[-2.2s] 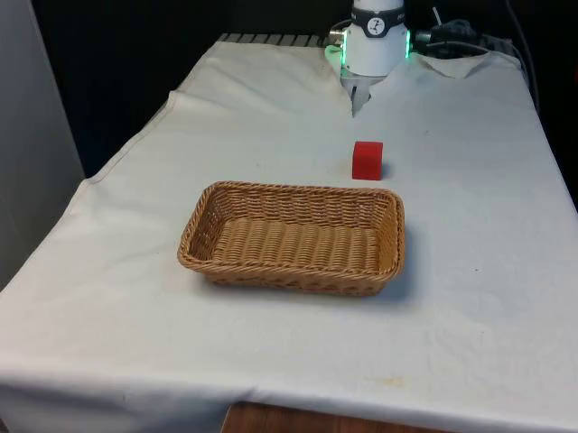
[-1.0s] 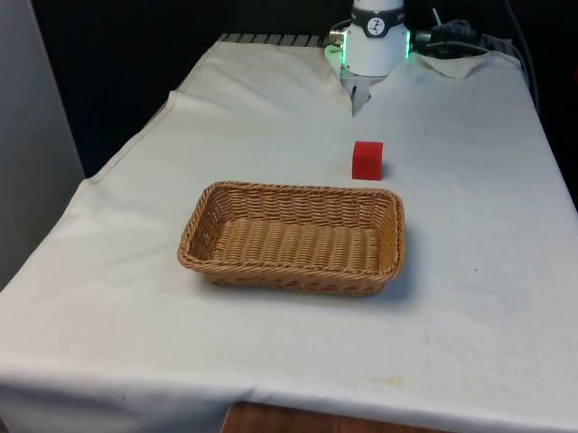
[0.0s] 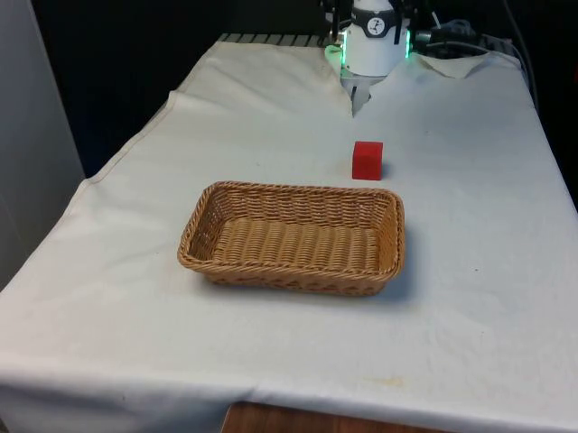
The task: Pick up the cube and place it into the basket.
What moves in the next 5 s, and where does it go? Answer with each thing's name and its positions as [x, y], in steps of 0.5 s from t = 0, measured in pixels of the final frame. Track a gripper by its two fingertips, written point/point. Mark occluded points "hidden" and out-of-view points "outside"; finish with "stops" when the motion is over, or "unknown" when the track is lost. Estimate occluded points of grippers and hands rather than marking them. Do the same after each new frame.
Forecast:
black two-finger gripper: [334, 40]/[396, 42] [338, 58]/[400, 60] [342, 78]/[402, 79] [343, 96]/[402, 97] [338, 113]/[395, 114] [331, 123]/[387, 126] [330, 129]/[384, 135] [333, 139]/[386, 145] [340, 152]/[393, 157] [342, 161]/[396, 166] [342, 163]/[396, 168]

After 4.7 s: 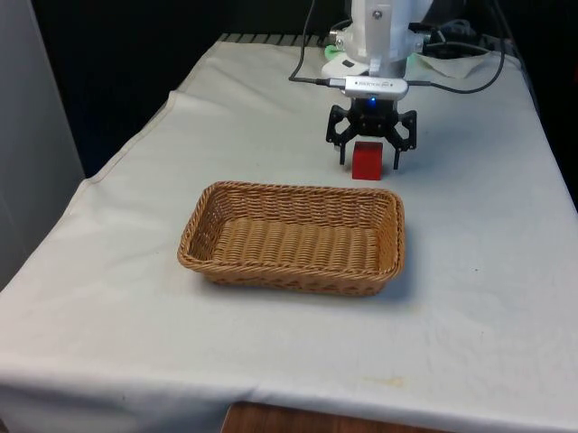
red cube: [368, 161] [368, 161] [368, 161] [368, 161] [369, 150] [371, 133] [372, 111] [369, 97] [361, 98] [353, 98] [345, 100]
black two-finger gripper: [342, 163]/[396, 168] [342, 163]/[396, 169] [347, 167]/[390, 171] [352, 170]/[384, 173] [353, 160]/[386, 163] [354, 143]/[388, 146] [354, 122]/[389, 124] [352, 110]/[387, 112] [344, 110]/[380, 113] [335, 109]/[372, 112] [327, 112]/[366, 116]

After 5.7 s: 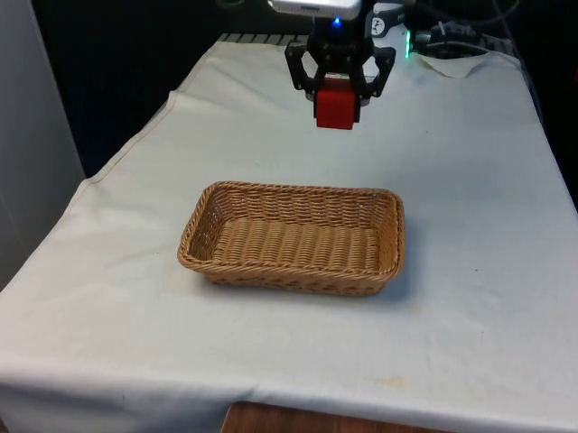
red cube: [335, 104] [337, 105] [331, 125] [324, 157] [323, 170] [322, 188] [322, 212] [325, 235] [326, 242] stops
black two-finger gripper: [316, 116]/[357, 121] [317, 117]/[358, 122] [309, 138]/[352, 144] [302, 169]/[346, 177] [301, 182]/[344, 190] [300, 199]/[343, 208] [299, 221]/[341, 231] [303, 244]/[343, 254] [304, 251]/[344, 262] [302, 251]/[345, 262] [296, 244]/[352, 257]

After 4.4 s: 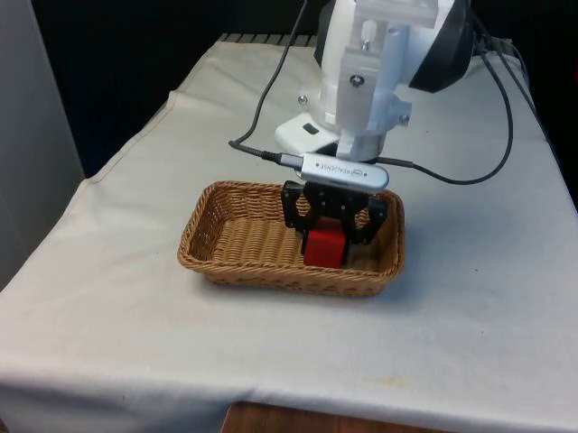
black two-finger gripper: [303, 253]/[343, 263] [298, 245]/[351, 258] [292, 238]/[359, 253] [291, 208]/[361, 223] [291, 178]/[363, 193] [292, 152]/[365, 167] [295, 128]/[368, 142] [298, 105]/[370, 117] [301, 88]/[373, 98] [304, 74]/[376, 82] [308, 63]/[379, 70]

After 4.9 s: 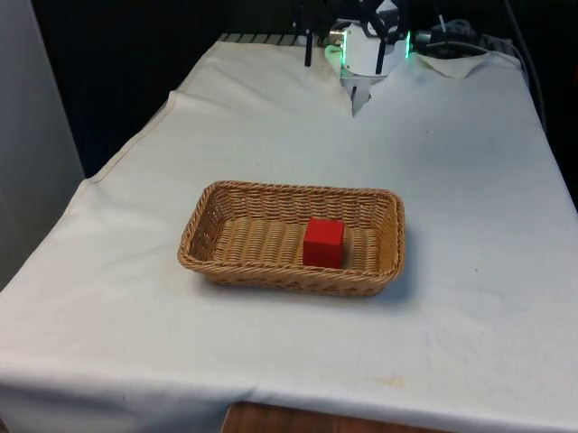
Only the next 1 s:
black two-finger gripper: [307, 65]/[378, 72] [311, 53]/[381, 59] [315, 42]/[384, 46]

